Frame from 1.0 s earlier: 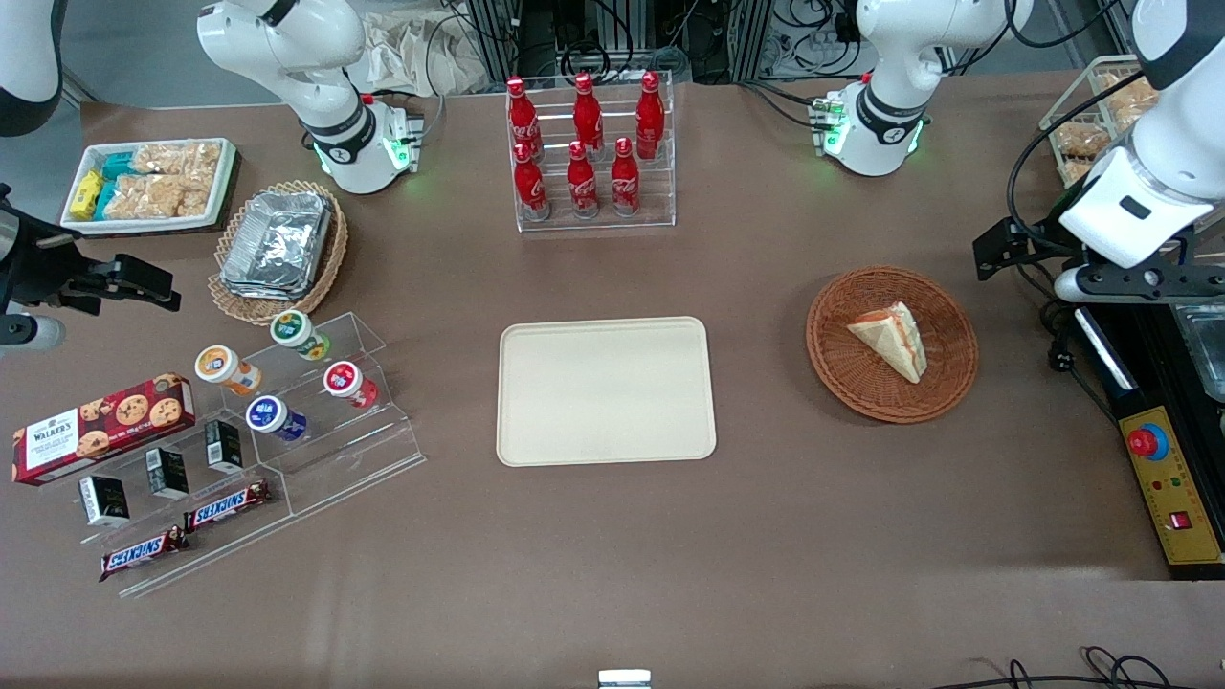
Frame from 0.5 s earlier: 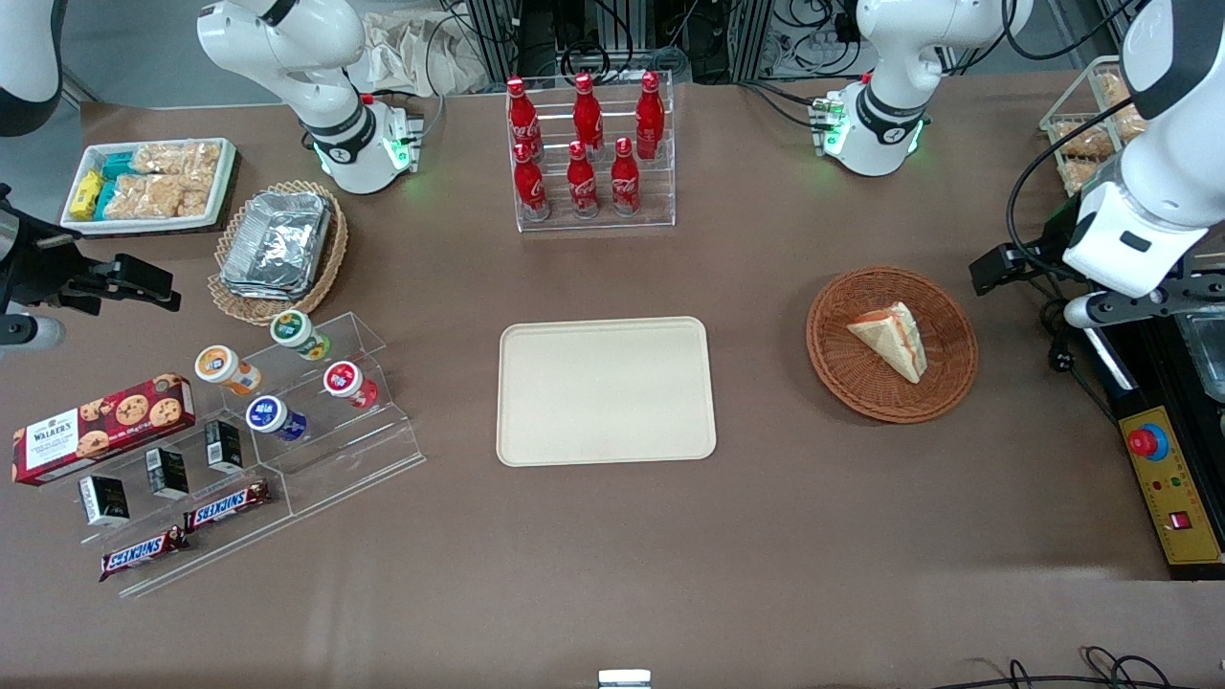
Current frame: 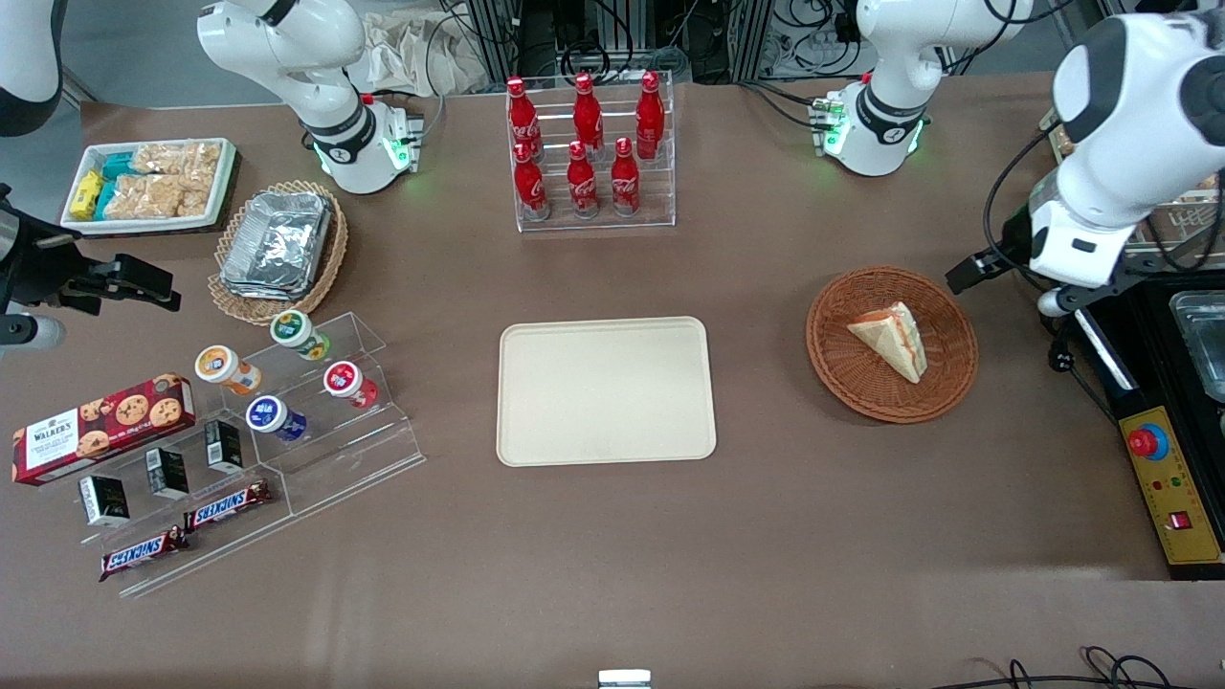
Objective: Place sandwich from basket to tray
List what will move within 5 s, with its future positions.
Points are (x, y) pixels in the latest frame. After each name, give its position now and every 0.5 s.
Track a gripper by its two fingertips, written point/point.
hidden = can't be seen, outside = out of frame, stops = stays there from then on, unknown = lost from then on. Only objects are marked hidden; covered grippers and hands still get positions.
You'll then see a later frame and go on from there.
triangular sandwich: (892, 339) (892, 339) (892, 339) (892, 339) (893, 340) (896, 344) (921, 325) (928, 300) (807, 338) (707, 382) (687, 396)
gripper: (956, 289)/(1011, 264) (929, 309)/(966, 274) (910, 326)/(938, 290) (898, 337)/(925, 302) (884, 342)/(910, 309) (886, 340)/(897, 326) (902, 324)/(912, 317) (919, 278)/(935, 273) (759, 301)/(775, 296) (697, 351)/(711, 348) (677, 368)/(690, 367)

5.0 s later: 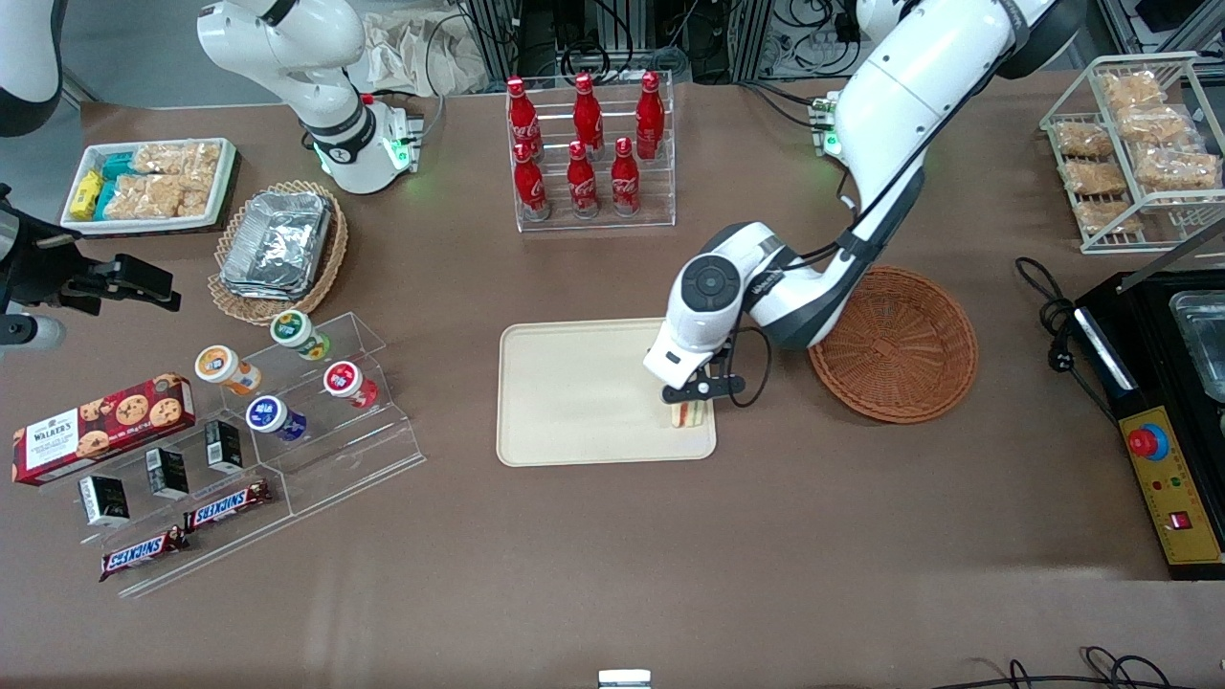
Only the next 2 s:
gripper: (679, 369)/(692, 367) (667, 377)/(696, 373) (688, 374)/(743, 358) (863, 307)/(931, 288) (986, 273)/(1062, 269)

